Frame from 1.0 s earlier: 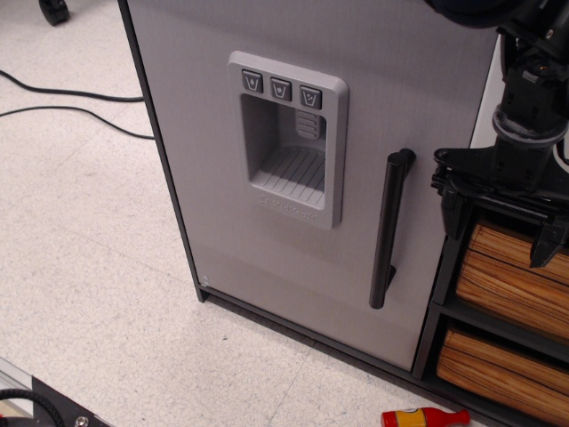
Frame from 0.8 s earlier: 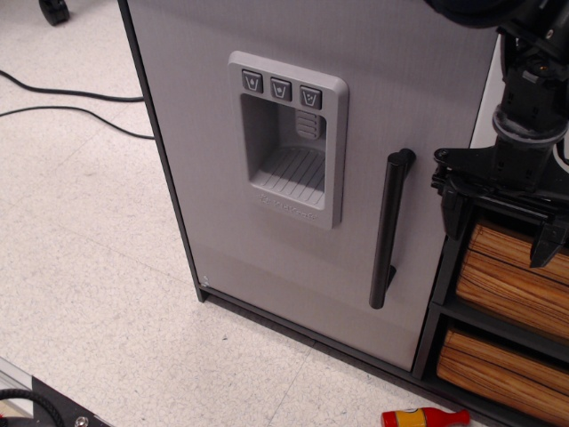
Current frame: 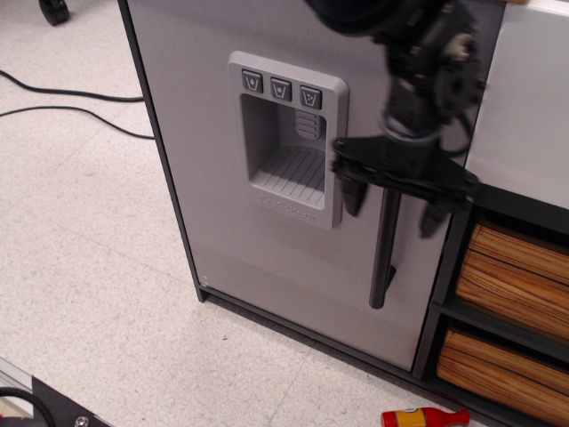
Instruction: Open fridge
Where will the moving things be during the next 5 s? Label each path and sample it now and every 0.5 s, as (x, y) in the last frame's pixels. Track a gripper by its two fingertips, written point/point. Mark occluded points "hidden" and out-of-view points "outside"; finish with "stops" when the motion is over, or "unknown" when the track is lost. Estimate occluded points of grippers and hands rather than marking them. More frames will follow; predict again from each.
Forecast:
grey toy fridge door with black handle: (299, 176) (299, 176) (299, 176) (291, 186) (277, 199) (271, 204) (270, 205) (270, 205) (270, 205) (268, 206) (260, 212)
black robot gripper: (352, 215)/(425, 238) (358, 192)/(424, 210) (378, 174)/(433, 190) (362, 191)/(399, 204) (333, 216)/(358, 229) (298, 232)/(349, 258) (287, 293)/(345, 334) (394, 309)/(460, 353) (445, 303)/(517, 345) (433, 268)/(500, 303) (405, 240)/(468, 269)

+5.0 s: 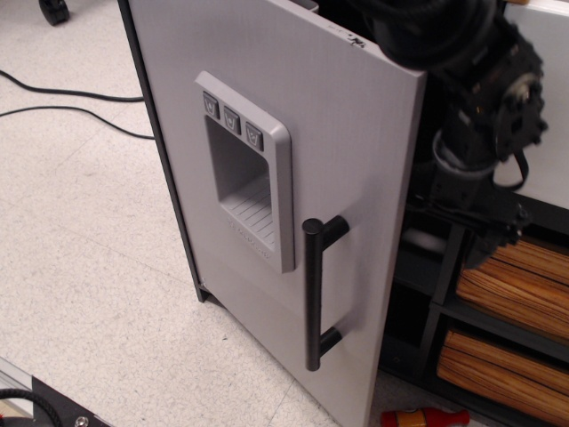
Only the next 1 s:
grey toy fridge door with black handle: (260, 212) (241, 222) (204, 237)
black robot gripper: (405, 240)/(468, 269) (361, 233)/(428, 257) (265, 251)/(330, 279)

